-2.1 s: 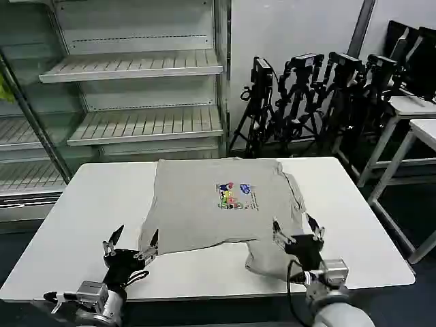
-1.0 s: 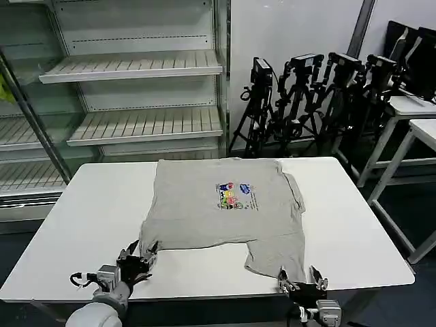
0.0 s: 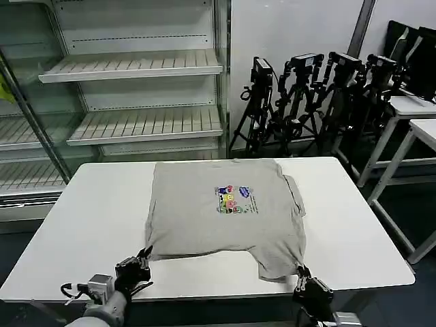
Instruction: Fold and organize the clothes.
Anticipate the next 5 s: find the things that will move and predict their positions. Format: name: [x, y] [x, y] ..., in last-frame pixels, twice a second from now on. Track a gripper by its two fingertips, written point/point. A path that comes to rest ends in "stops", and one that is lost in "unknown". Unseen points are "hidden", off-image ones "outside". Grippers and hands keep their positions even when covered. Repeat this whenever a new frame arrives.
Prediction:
gray printed T-shirt: [228, 213] [227, 211] [226, 209] [225, 207] [225, 205] [225, 203] [225, 203] [225, 203] [226, 206] [228, 212] [231, 219]
robot's left gripper: [149, 250]/[149, 250] [143, 257]/[144, 257] [148, 244]/[149, 244] [149, 227]/[150, 227] [151, 222]/[152, 222] [138, 219]/[161, 224] [137, 227]/[161, 231] [137, 235]/[161, 239] [150, 238]/[150, 238] [149, 240]/[150, 240] [146, 250]/[146, 250]
robot's right gripper: [297, 254]/[297, 254] [307, 245]/[307, 245] [300, 217]/[300, 217] [291, 199]/[291, 199] [278, 187]/[278, 187] [262, 187]/[284, 183] [273, 196]/[297, 193] [277, 211]/[300, 209] [287, 218]/[287, 218] [290, 222]/[290, 222] [299, 234]/[299, 234]

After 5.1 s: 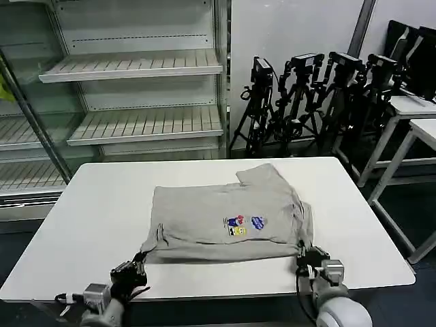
gray printed T-shirt: [231, 220] [233, 234] [233, 234] [233, 234] [233, 234] [233, 234] [232, 232] [232, 231] [231, 230] [230, 231] [232, 240]
robot's left gripper: [144, 255]/[145, 256] [123, 270]/[151, 272] [125, 241]/[152, 244] [142, 211]/[165, 213] [147, 196]/[168, 198] [160, 198]/[160, 198] [163, 200]/[163, 200] [163, 200]/[163, 200] [159, 192]/[159, 192] [157, 198]/[157, 198] [161, 220]/[161, 220]
robot's right gripper: [301, 238]/[301, 238] [299, 234]/[328, 232] [292, 201]/[319, 199] [278, 172]/[300, 170] [273, 162]/[293, 160] [271, 171]/[283, 170] [274, 175]/[274, 175] [272, 172]/[272, 172] [278, 157]/[278, 157] [288, 167]/[288, 167] [296, 194]/[296, 194]

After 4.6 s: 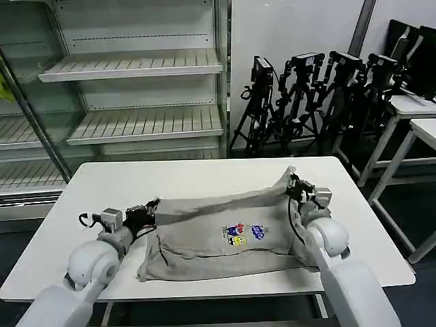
gray printed T-shirt: [230, 232] [233, 242] [234, 245] [234, 245] [235, 245] [237, 245] [238, 244] [232, 244] [215, 244] [187, 243] [200, 241]
robot's left gripper: [157, 202]/[158, 202] [161, 224]/[162, 224] [148, 228]/[170, 235] [141, 228]/[165, 233] [137, 239]/[162, 239] [159, 241]/[159, 241] [164, 243]/[164, 243] [163, 236]/[163, 236] [142, 235]/[142, 235] [101, 224]/[101, 224] [157, 215]/[158, 214]
robot's right gripper: [290, 171]/[290, 171] [296, 199]/[296, 199] [286, 216]/[310, 215] [295, 216]/[320, 216] [307, 227]/[333, 228] [312, 234]/[339, 236] [314, 239]/[341, 242] [315, 240]/[343, 244] [316, 238]/[344, 242] [315, 239]/[343, 243] [317, 243]/[345, 247]

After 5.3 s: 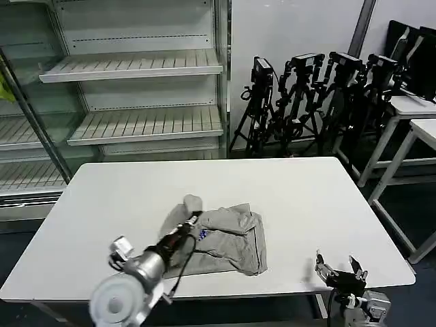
gray printed T-shirt: [215, 240] [220, 240] [222, 240] [222, 240] [222, 240] [222, 240] [222, 240] [222, 240] [214, 240] [168, 243] [109, 229]
robot's left gripper: [196, 215]/[196, 215] [226, 222]/[241, 211] [235, 218]/[250, 209] [197, 219]/[214, 212] [169, 234]/[188, 229] [178, 242]/[195, 237] [196, 238]/[196, 237] [196, 235]/[197, 235] [196, 233]/[197, 232] [146, 230]/[146, 230] [88, 204]/[88, 203]
robot's right gripper: [316, 244]/[344, 248] [315, 245]/[342, 249] [313, 245]/[340, 249] [305, 244]/[332, 247] [304, 245]/[331, 249] [307, 246]/[334, 249] [308, 247]/[336, 250] [306, 248]/[334, 251] [307, 248]/[335, 251] [301, 245]/[329, 248] [296, 241]/[323, 243]

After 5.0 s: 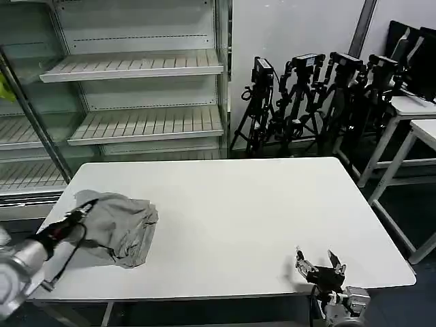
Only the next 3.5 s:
gray printed T-shirt: [109, 229] [150, 227] [192, 224] [233, 222] stops
robot's left gripper: [88, 204]/[88, 203] [184, 214]/[185, 214] [246, 213]/[265, 209] [264, 204]/[286, 208] [229, 191]/[253, 197] [158, 206]/[186, 209] [142, 224]/[172, 227] [139, 230]/[170, 233]
robot's right gripper: [296, 241]/[323, 243] [302, 242]/[330, 245] [301, 241]/[329, 244] [300, 238]/[328, 240] [298, 229]/[328, 229] [296, 220]/[326, 219] [292, 221]/[322, 219] [291, 219]/[322, 217]

